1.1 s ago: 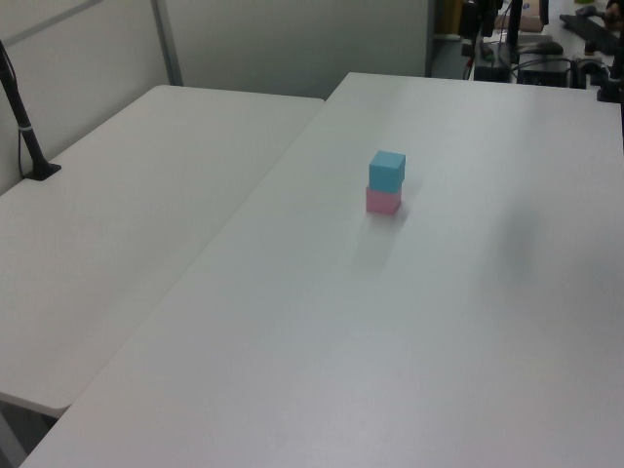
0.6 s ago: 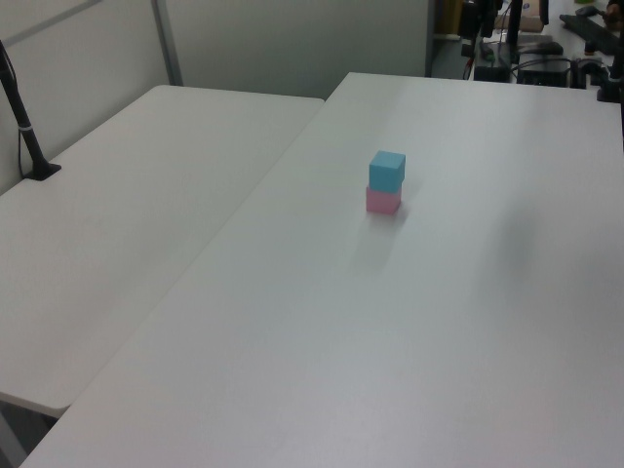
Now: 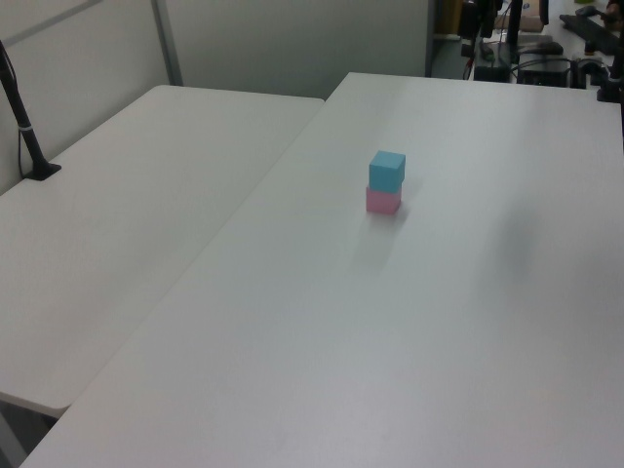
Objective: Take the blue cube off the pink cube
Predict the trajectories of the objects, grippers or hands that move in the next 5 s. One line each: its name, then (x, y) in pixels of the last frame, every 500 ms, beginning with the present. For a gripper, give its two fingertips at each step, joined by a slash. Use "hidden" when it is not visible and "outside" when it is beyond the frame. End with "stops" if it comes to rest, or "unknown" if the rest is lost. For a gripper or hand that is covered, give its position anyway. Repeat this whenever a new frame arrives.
blue cube: (387, 172) (387, 172) (387, 172) (387, 172) (387, 172) (387, 172) (386, 172) (391, 152) (399, 133) (409, 142) (415, 149)
gripper: (485, 37)/(468, 56) (478, 51)/(460, 61) (476, 57)/(458, 68) (462, 73)/(444, 86) (423, 128)/(409, 149) (406, 150)/(394, 172) (403, 160)/(395, 175) (398, 140)/(391, 151) (416, 120)/(411, 131) (424, 130)/(420, 141) (430, 131)/(423, 151)

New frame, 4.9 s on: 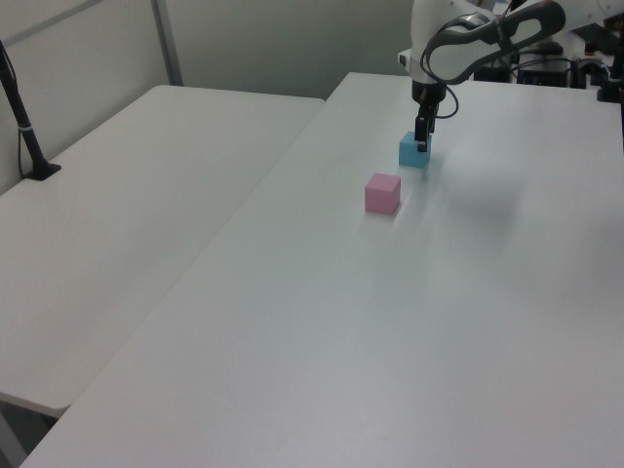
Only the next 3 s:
gripper: (430, 133)/(423, 151) (430, 107)/(419, 128) (483, 39)/(462, 54) (490, 36)/(471, 52) (485, 32)/(468, 48) stops

